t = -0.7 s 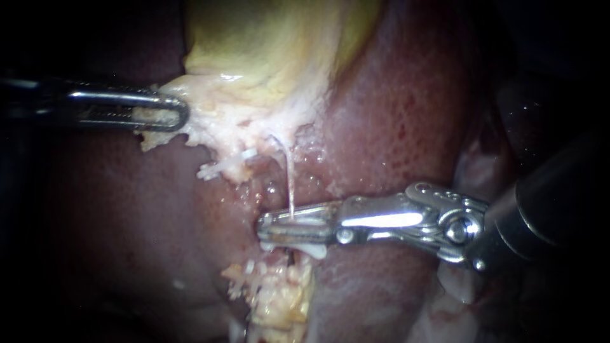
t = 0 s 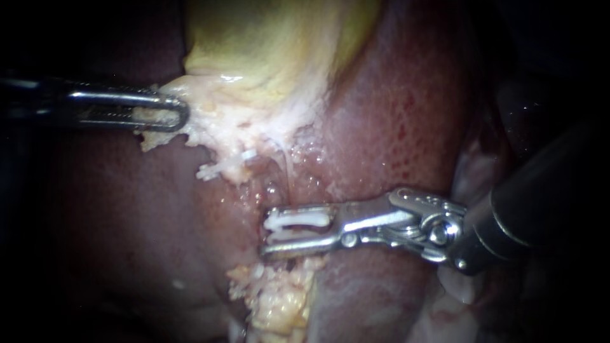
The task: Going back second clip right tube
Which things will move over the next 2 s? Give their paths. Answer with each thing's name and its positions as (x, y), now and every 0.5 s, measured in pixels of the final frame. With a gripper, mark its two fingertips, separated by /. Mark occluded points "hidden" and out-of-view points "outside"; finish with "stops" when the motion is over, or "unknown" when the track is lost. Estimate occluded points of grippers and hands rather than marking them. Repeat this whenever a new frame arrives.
left gripper: (189, 112)/(186, 120) (189, 111)/(186, 119) (189, 111)/(186, 119) (188, 111)/(185, 119) (212, 118)/(208, 126)
right gripper: (266, 212)/(263, 251) (294, 197)/(277, 235) (319, 182)/(314, 233) (350, 172)/(352, 230) (366, 169)/(370, 230)

